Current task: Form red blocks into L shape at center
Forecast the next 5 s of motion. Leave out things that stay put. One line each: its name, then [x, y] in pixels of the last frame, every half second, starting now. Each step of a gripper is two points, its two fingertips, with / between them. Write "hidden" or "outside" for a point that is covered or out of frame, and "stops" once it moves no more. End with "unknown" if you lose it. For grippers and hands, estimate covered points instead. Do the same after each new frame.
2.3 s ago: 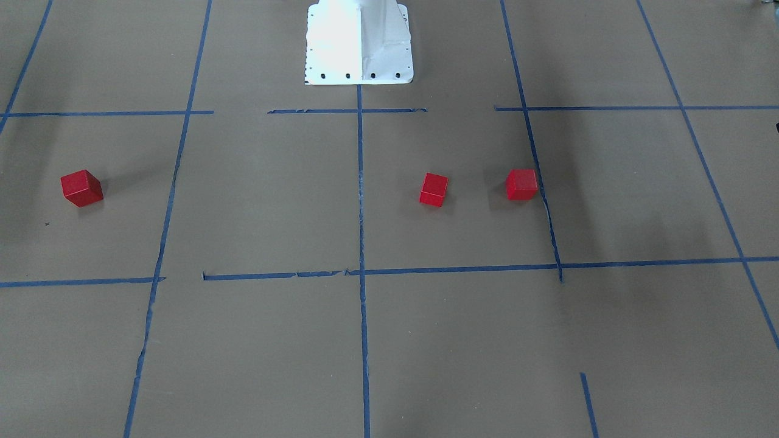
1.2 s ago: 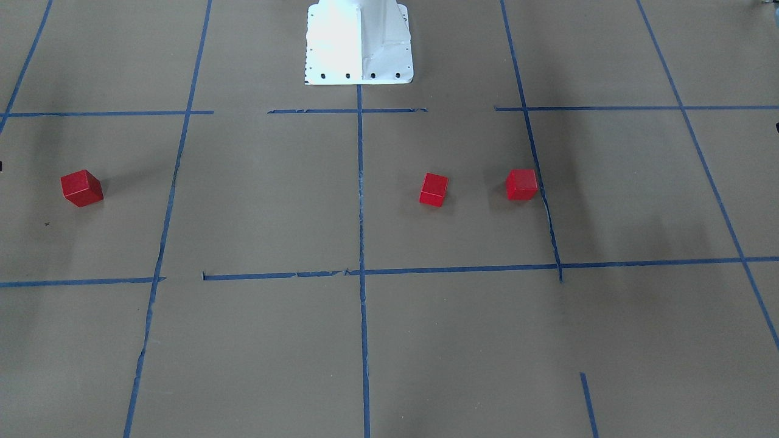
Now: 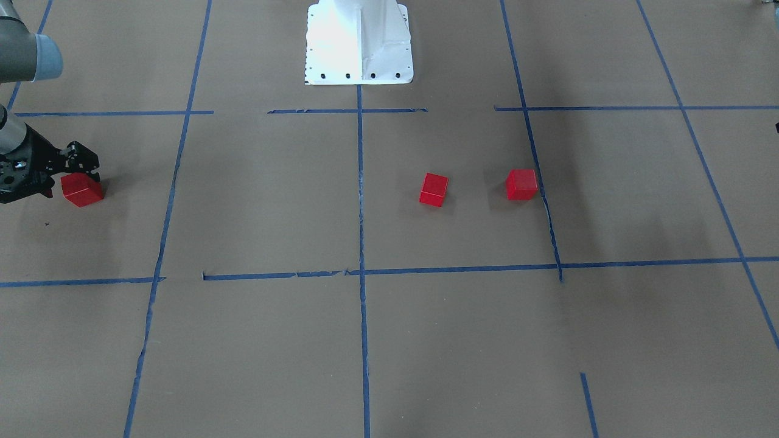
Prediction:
red cube: [82, 187] [82, 188] [112, 190] [202, 194] [291, 198] [323, 193] [353, 188] hidden hidden hidden [363, 184]
robot's right gripper: [98, 182]/[54, 197] [105, 186]/[65, 199] [107, 190]/[82, 198] [183, 199]/[157, 206] [304, 199]/[279, 201] [372, 190]/[348, 190] [378, 190]/[354, 190] [374, 191]/[351, 191] [375, 190]/[351, 190] [378, 188]/[350, 188] [386, 184]/[347, 185]

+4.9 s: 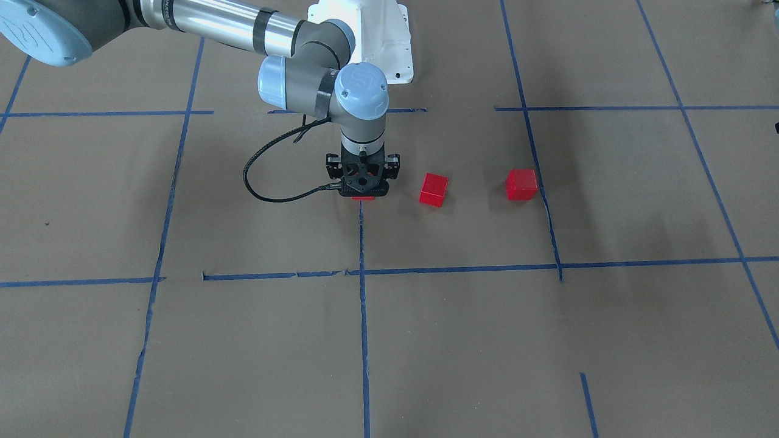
robot's left gripper: outside outside outside/[773, 132] outside/[774, 143] outside/[763, 165] [682, 181]/[634, 165] [518, 167]/[475, 153] [461, 178]/[418, 171] [456, 188]/[415, 184] [451, 205]/[412, 200] [445, 207]/[414, 203]
robot's right gripper: [380, 186]/[349, 186] [383, 191]/[338, 193] [278, 223]/[226, 230] [82, 232]/[23, 250] outside outside stops

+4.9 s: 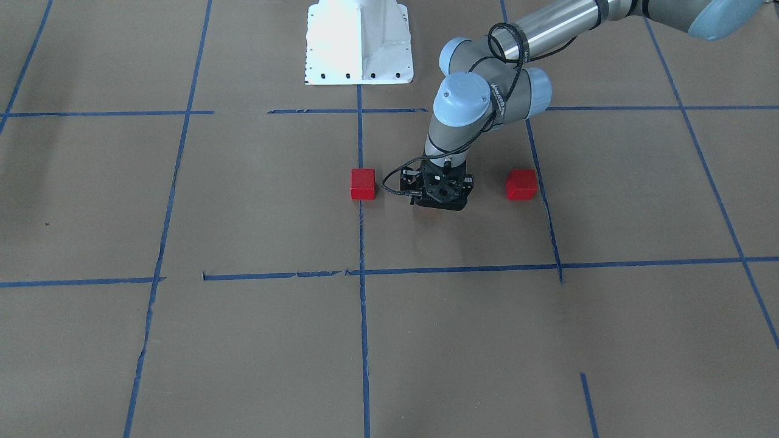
robot's left gripper: [446, 207]/[413, 203] [439, 206]/[415, 204] [424, 214]/[398, 215] [389, 236]/[363, 240] [372, 229]/[348, 234] [371, 224]/[346, 229] [371, 222]/[347, 227] stops

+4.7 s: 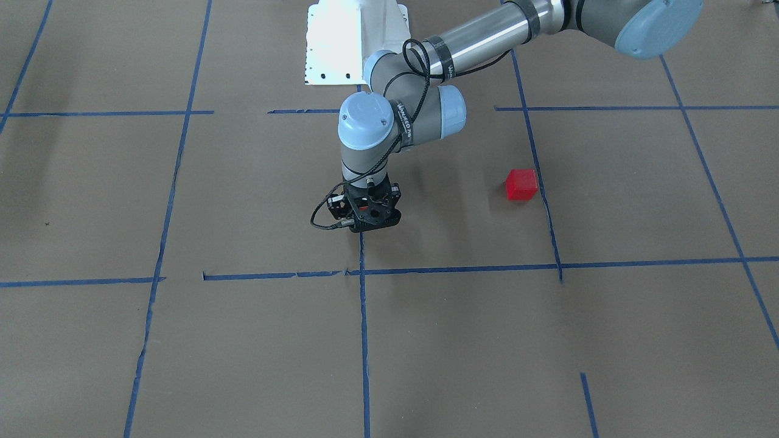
robot's left gripper: [375, 220]/[351, 224] [375, 220]/[352, 224] [375, 220]/[351, 224] [375, 220]/[351, 224] [376, 220]/[352, 224] [376, 220]/[352, 224] [378, 220]/[353, 224] [378, 215]/[341, 221] [420, 203]/[375, 207] [517, 191]/[472, 196] [556, 195]/[512, 196]

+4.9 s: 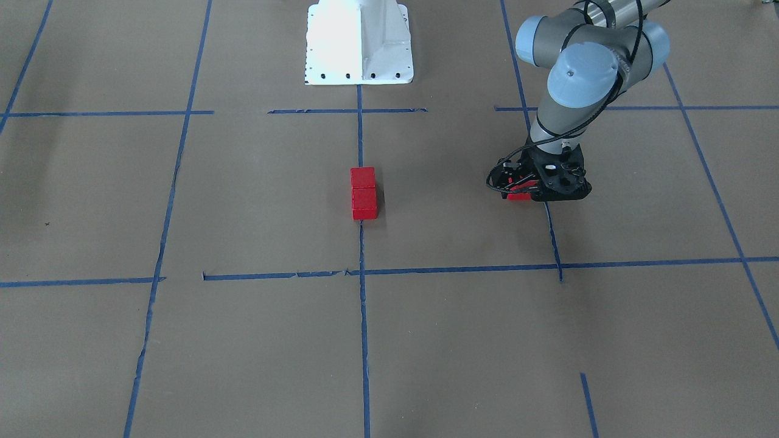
red cube: [521, 185] [521, 185] [521, 185] [520, 185] [519, 186] [512, 187] [503, 187] [459, 192] [413, 197] [393, 201] [386, 203]
robot's left gripper: [549, 194]/[505, 196] [558, 196]/[515, 196] [553, 196]/[511, 196] [548, 196]/[507, 196] [543, 194]/[503, 194] [527, 190]/[503, 192] [514, 191]/[495, 203] [471, 190]/[468, 210] [417, 192]/[417, 214] [393, 198]/[394, 220] [390, 197]/[391, 219]

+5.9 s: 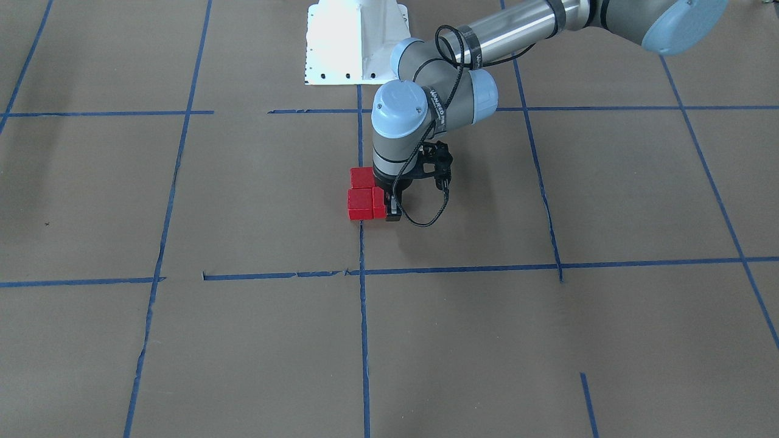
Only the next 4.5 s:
robot's left gripper: [390, 197]/[391, 219] [390, 193]/[391, 221] [393, 183]/[392, 220] [436, 151]/[423, 187] [541, 154]/[508, 177] [703, 171]/[655, 174] outside outside outside outside

